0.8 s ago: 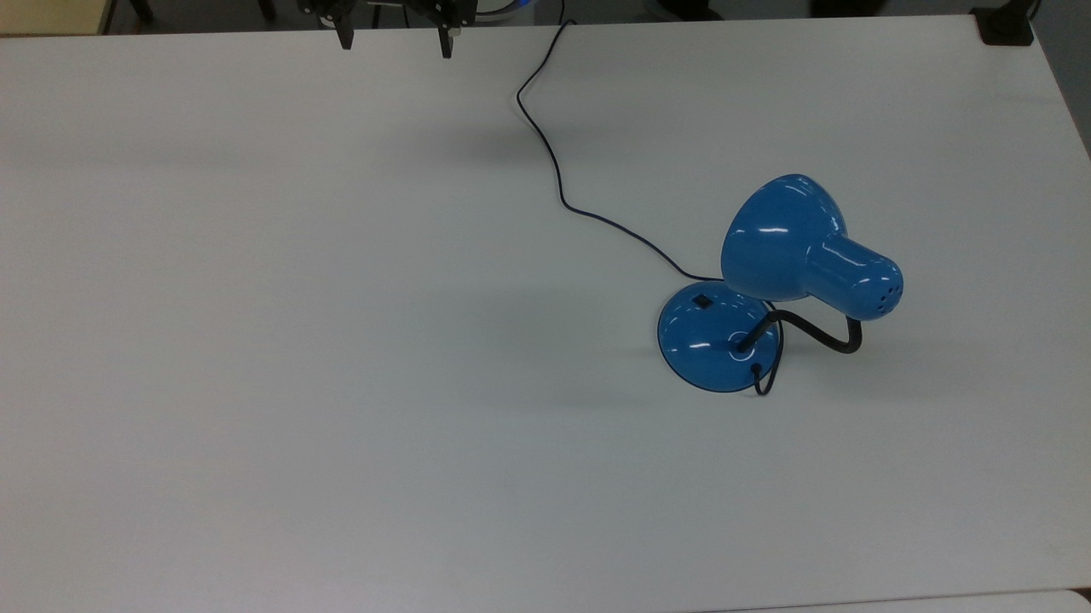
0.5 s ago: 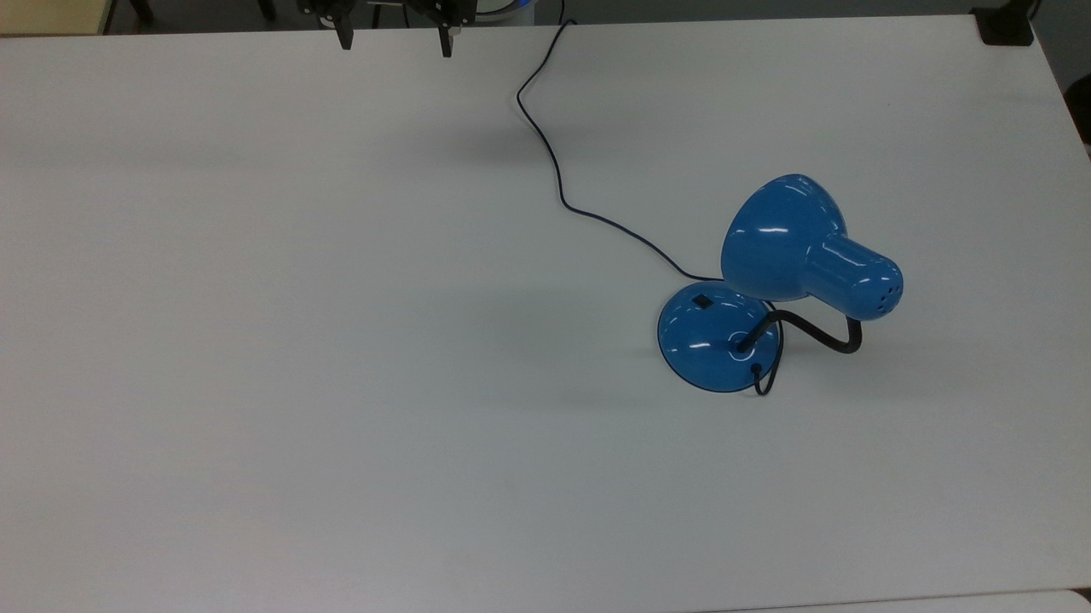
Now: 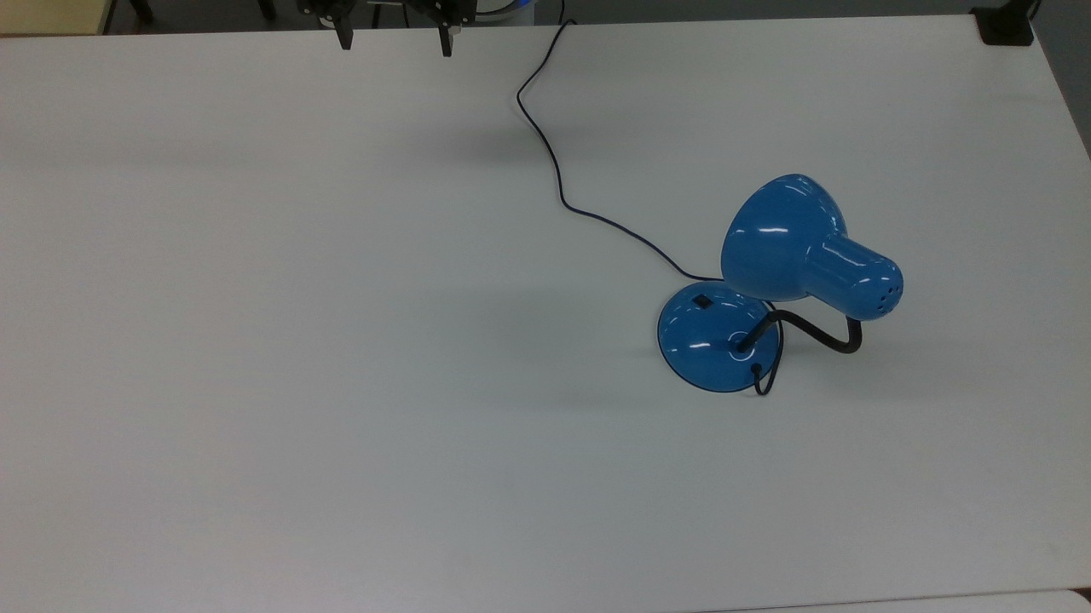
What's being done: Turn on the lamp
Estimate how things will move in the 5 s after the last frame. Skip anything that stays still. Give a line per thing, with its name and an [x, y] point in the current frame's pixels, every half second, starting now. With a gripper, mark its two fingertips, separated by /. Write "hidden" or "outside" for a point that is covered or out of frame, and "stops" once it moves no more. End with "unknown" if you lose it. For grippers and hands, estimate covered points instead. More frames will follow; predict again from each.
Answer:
gripper: [354, 44]/[444, 51] [354, 44]/[444, 51] [368, 54]/[434, 54] [460, 86]/[466, 86] [551, 170]/[552, 169] [635, 226]/[635, 225] [682, 259]/[683, 259] [701, 285]/[702, 285] [705, 308]/[705, 308] stops

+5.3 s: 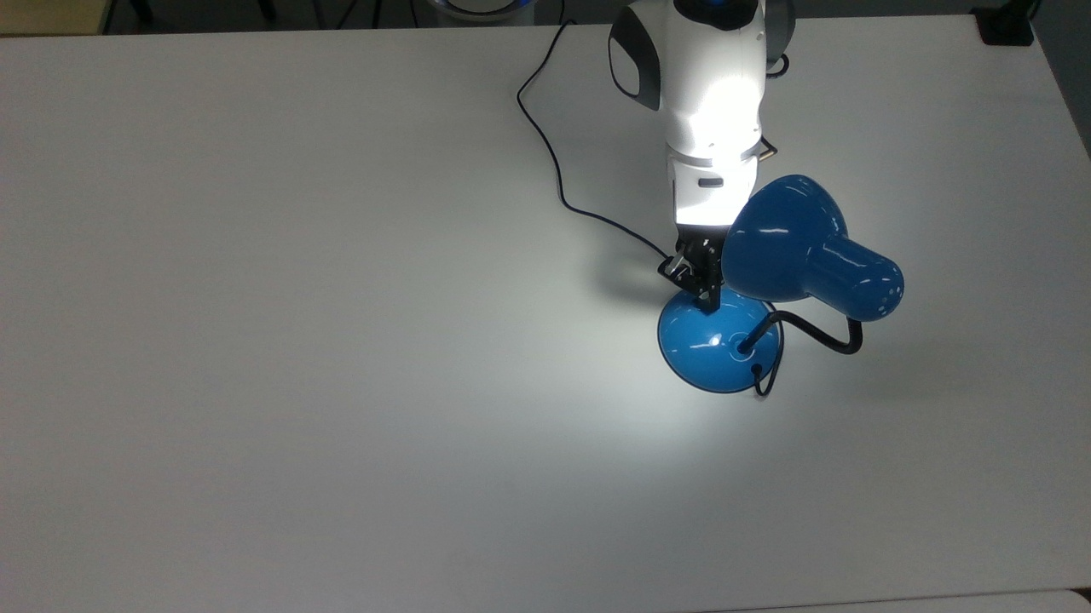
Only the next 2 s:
gripper: [708, 311]/[709, 310] [670, 224]/[671, 223] [581, 141]/[582, 141] [493, 108]/[494, 108] [424, 83]/[436, 85]

